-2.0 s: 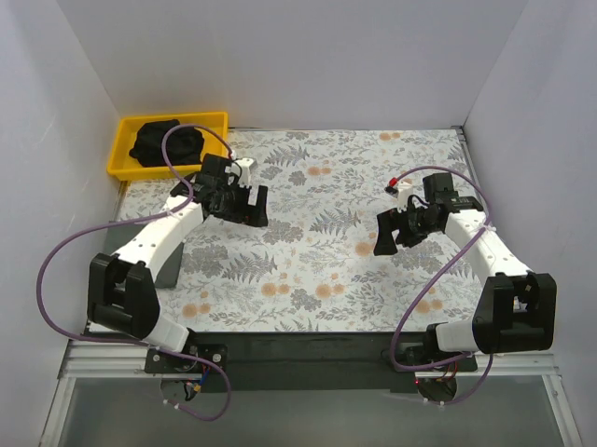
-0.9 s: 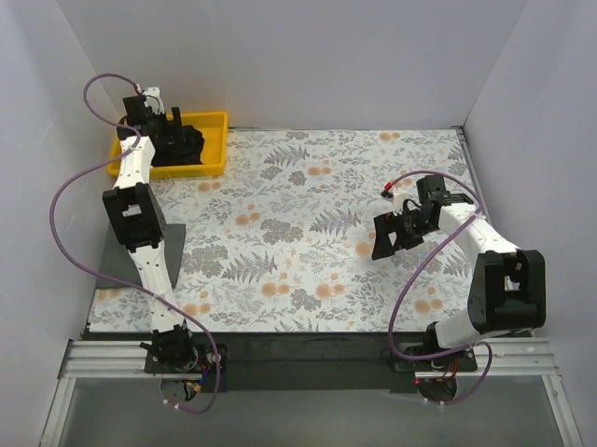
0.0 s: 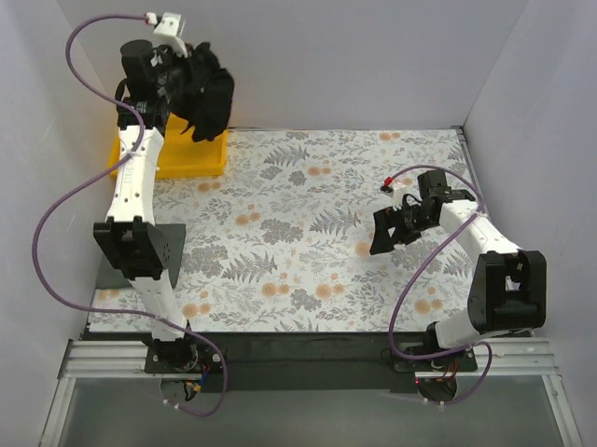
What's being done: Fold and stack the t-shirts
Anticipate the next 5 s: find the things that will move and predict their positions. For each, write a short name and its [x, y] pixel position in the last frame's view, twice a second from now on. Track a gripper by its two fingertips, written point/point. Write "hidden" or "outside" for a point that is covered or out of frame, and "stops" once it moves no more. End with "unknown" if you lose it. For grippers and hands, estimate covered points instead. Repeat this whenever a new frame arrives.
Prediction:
black t-shirt: [206, 92] [297, 174] [308, 213] [313, 236] [313, 236] [326, 228] [329, 226] [329, 226] stops
robot's left gripper: [208, 68]/[212, 69] [253, 110]/[269, 114] [228, 220]/[247, 222] [226, 244]/[246, 251] [230, 252]/[232, 252] [223, 258]/[236, 261] [230, 249]/[243, 255] [231, 251]/[244, 258] [234, 260]/[239, 274] [236, 271]/[235, 285] [244, 278]/[242, 288]
robot's right gripper: [371, 251]/[389, 243] [382, 242]/[402, 232] [390, 248]/[408, 236] [352, 275]/[362, 258] [358, 267]/[358, 267] [396, 229]/[398, 227] [382, 258]/[384, 253] [386, 277]/[388, 271] [388, 270]/[388, 270] [388, 264]/[388, 264] [391, 258]/[391, 258]

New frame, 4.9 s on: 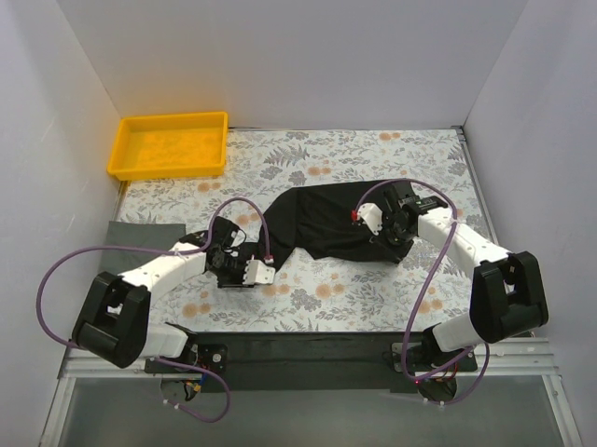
black t-shirt: [327, 223] [325, 215] [323, 206] [321, 194] [317, 175] [324, 196] [306, 168] [307, 180] [309, 211] [310, 243] [311, 265]
robot's left gripper: [244, 279]/[242, 287] [261, 212]/[261, 213] [251, 252]/[252, 252] [240, 147]/[241, 146] [183, 114]/[184, 114] [175, 83]/[177, 83] [169, 87]/[170, 86] [97, 133]/[99, 134] [141, 96]/[143, 96] [224, 163]/[225, 162] [240, 165]/[241, 164]
robot's right gripper: [391, 258]/[391, 258] [413, 203]/[413, 203] [414, 223]/[414, 223] [433, 142]/[433, 142] [484, 99]/[484, 99] [485, 89]/[485, 89] [487, 83]/[487, 83] [553, 90]/[553, 90] [489, 96]/[489, 96] [407, 176]/[407, 176] [394, 184]/[394, 184]

